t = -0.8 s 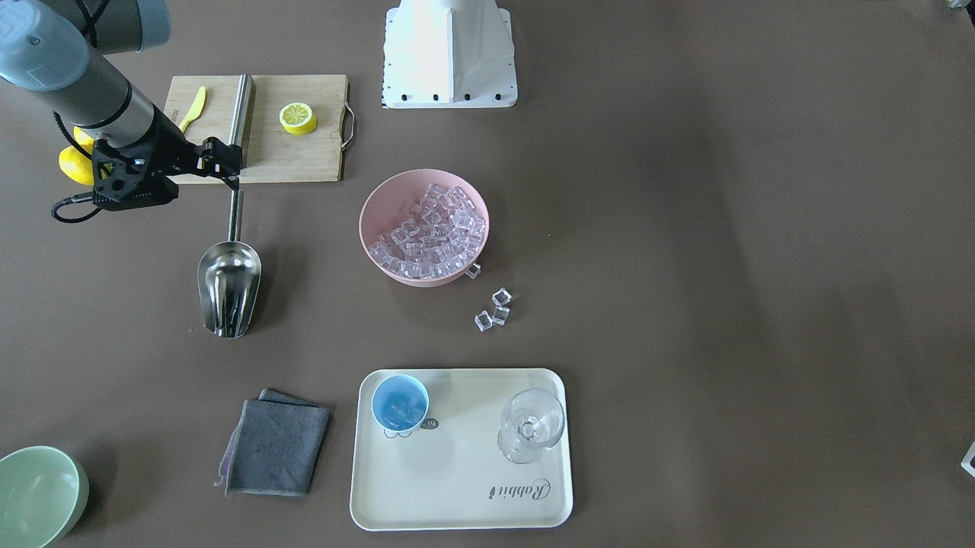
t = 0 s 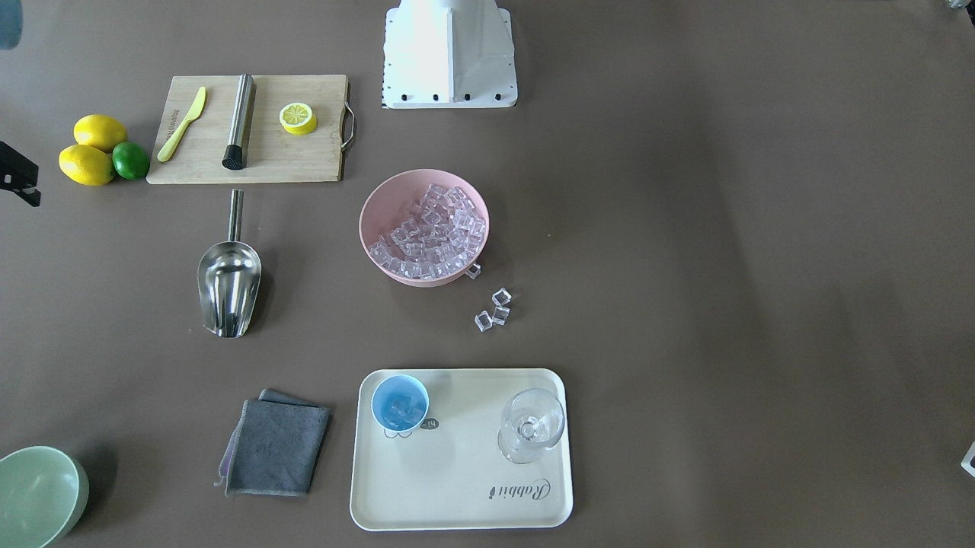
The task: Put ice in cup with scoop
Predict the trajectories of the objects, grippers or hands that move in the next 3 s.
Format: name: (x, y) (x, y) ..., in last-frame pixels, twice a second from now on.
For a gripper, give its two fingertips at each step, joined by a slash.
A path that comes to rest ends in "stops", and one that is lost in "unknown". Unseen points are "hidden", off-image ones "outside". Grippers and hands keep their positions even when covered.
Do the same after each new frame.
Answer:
robot's right gripper: (37, 202)/outside outside outside outside outside outside outside

